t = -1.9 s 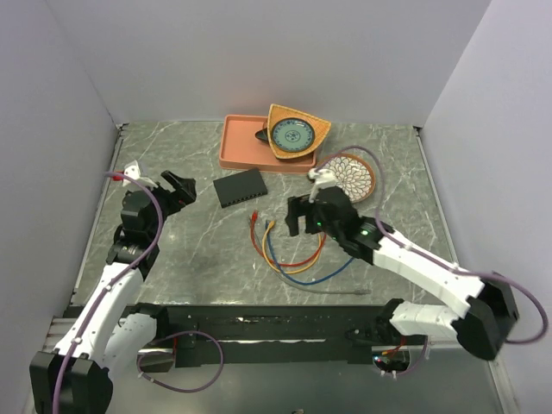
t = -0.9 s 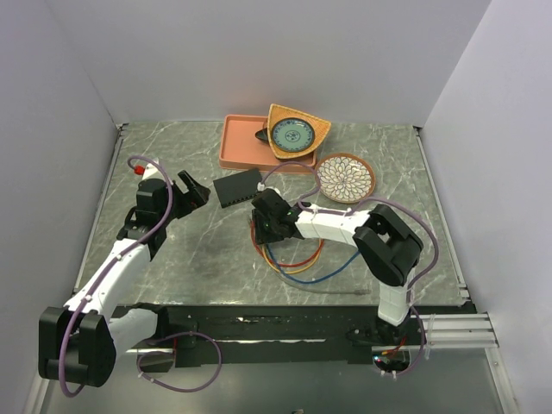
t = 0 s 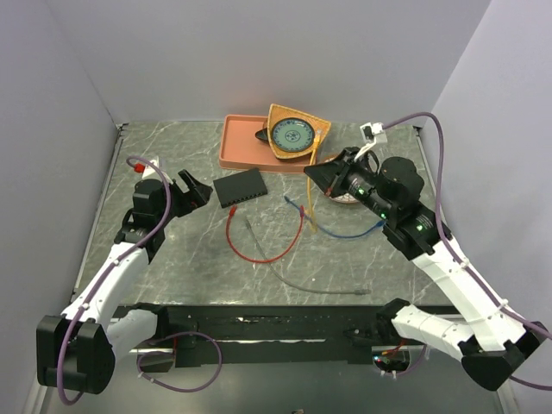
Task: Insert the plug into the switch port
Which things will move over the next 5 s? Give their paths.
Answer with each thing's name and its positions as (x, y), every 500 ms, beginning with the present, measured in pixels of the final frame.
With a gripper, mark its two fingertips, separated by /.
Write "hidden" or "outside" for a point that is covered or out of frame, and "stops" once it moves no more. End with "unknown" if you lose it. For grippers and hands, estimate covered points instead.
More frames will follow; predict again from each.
yellow ethernet cable: (312, 183) (307, 202) (295, 228) (281, 236) (274, 234) (272, 234) (268, 232) (264, 232) stops
red ethernet cable: (264, 240) (264, 240) (264, 240) (262, 241) (255, 243) (252, 243) (250, 242) stops
blue ethernet cable: (332, 224) (342, 222) (350, 219) stops
robot's left gripper: (188, 198)/(210, 188) (192, 198)/(214, 189) (204, 197)/(223, 191) (224, 205)/(235, 202) (235, 204)/(241, 202) (244, 204)/(244, 204) (242, 198)/(243, 198) (233, 198)/(234, 197) (233, 197)/(233, 197) (233, 198)/(233, 197) (229, 197)/(235, 193)
robot's right gripper: (305, 168)/(305, 168) (300, 180)/(300, 180) (272, 235)/(272, 235) (255, 234)/(255, 234) (251, 235)/(251, 235) (250, 235)/(250, 235) (240, 232)/(255, 217) (240, 222)/(258, 209) (230, 214)/(245, 204) (233, 214)/(242, 208) (238, 210)/(238, 210)

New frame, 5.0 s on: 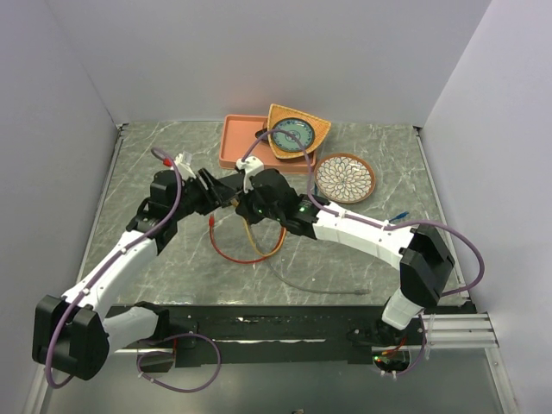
black network switch: (241, 187) (241, 187) (241, 187) (241, 187) (234, 198) (217, 221) (214, 224) stops
yellow ethernet cable: (262, 230) (284, 229) (309, 216) (310, 222) (307, 225) (297, 231) (288, 230) (278, 239) (271, 243) stops
red ethernet cable: (248, 241) (248, 241) (248, 241) (248, 241) (248, 241) (243, 249) stops
robot's left gripper: (228, 197)/(237, 192) (224, 170)/(246, 160) (234, 172)/(259, 169) (236, 173)/(261, 174) (228, 182)/(252, 181) (209, 204)/(233, 199) (196, 193)/(223, 184) (185, 225)/(208, 210) (191, 223)/(210, 209) (192, 224)/(211, 211) (195, 219)/(213, 208)
robot's right gripper: (239, 210)/(239, 210) (273, 213)/(273, 213) (310, 198)/(310, 198) (310, 206)/(310, 206) (304, 211)/(304, 211) (286, 219)/(286, 219) (274, 218)/(274, 218) (253, 234)/(253, 234) (239, 250)/(239, 250) (237, 255)/(237, 255) (235, 255)/(235, 255)

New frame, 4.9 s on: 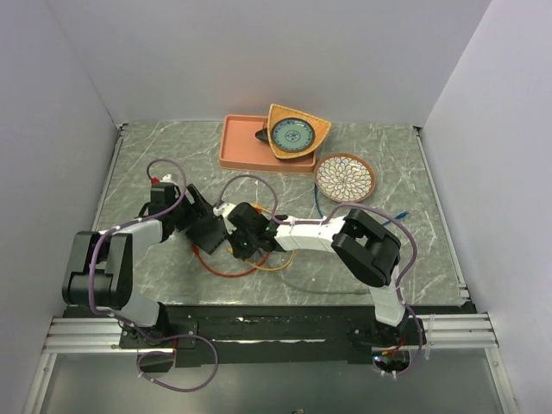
robot's right gripper: (236, 255)/(236, 255) (234, 253)/(234, 253) (230, 251)/(230, 251) (229, 251)/(229, 251) (230, 250)/(230, 250) (230, 249)/(230, 249) (229, 250)/(229, 250) (229, 249)/(229, 249) (227, 248)/(227, 248) (226, 247)/(226, 247) (220, 245)/(235, 228)

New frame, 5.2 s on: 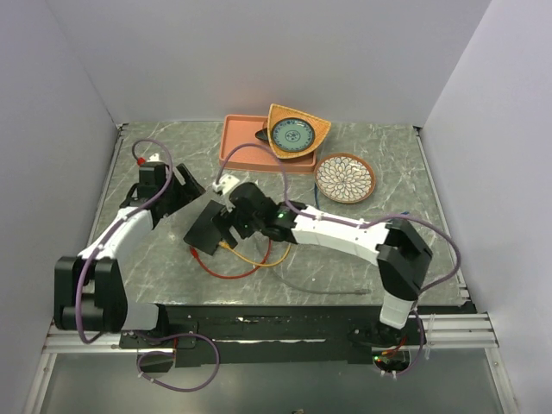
red ethernet cable: (241, 254) (241, 254) (241, 254) (247, 250) (274, 219) (300, 189) (317, 196) (315, 255) (319, 259) stops
robot's left gripper: (183, 204)/(203, 190) (184, 192)/(204, 178) (188, 201)/(207, 187) (190, 207)/(209, 193) (190, 209)/(209, 195) (190, 208)/(209, 194) (192, 210)/(210, 196) (194, 212)/(212, 198) stops
robot's right gripper: (224, 236)/(245, 216) (262, 223)/(286, 212) (267, 239)/(283, 232) (269, 236)/(269, 236) (276, 206)/(276, 206) (314, 167)/(314, 167) (338, 170)/(338, 170) (333, 235)/(352, 234) (310, 232)/(340, 227) (271, 244)/(293, 235) (267, 250)/(279, 244)

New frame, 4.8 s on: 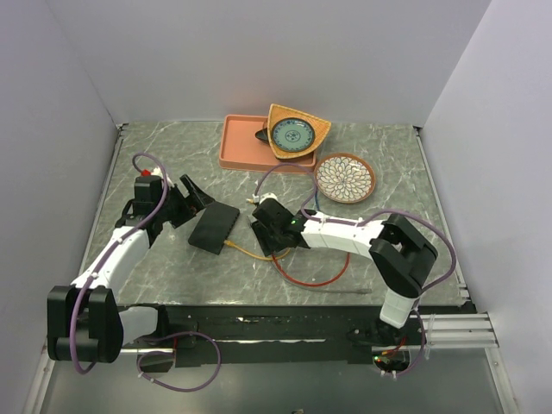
red ethernet cable: (319, 259) (319, 259) (318, 254) (315, 248) (307, 263) (311, 263) (315, 263) (319, 262) (300, 243) (287, 232) (277, 216)
robot's left gripper: (194, 214)/(213, 200) (194, 214)/(213, 200) (194, 214)/(213, 200) (193, 210)/(212, 197) (202, 208)/(216, 209) (220, 231)/(225, 239) (217, 225)/(227, 231) (215, 218)/(232, 214) (209, 209)/(229, 200) (192, 204)/(214, 194) (197, 217)/(217, 206)
robot's right gripper: (266, 249)/(281, 241) (268, 252)/(274, 249) (270, 251)/(273, 250) (275, 239)/(277, 238) (271, 266)/(272, 264) (263, 270)/(263, 268) (273, 246)/(275, 244) (274, 254)/(276, 252) (261, 250)/(262, 248) (251, 244)/(252, 241) (241, 225)/(242, 223)

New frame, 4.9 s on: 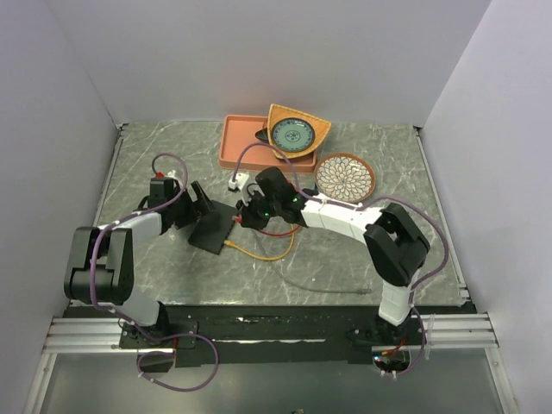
red ethernet cable: (277, 216) (278, 219) (277, 223) (277, 224) (276, 223) (276, 223) (276, 223) (277, 223) stops
robot's right gripper: (242, 225)/(243, 223) (243, 234)/(244, 232) (241, 247)/(243, 245) (239, 241)/(241, 240) (238, 238)/(239, 236) (237, 239)/(239, 237) (237, 239)/(238, 237) (236, 242)/(237, 240) (241, 246)/(243, 244) (238, 248)/(239, 246) (233, 243)/(234, 241)

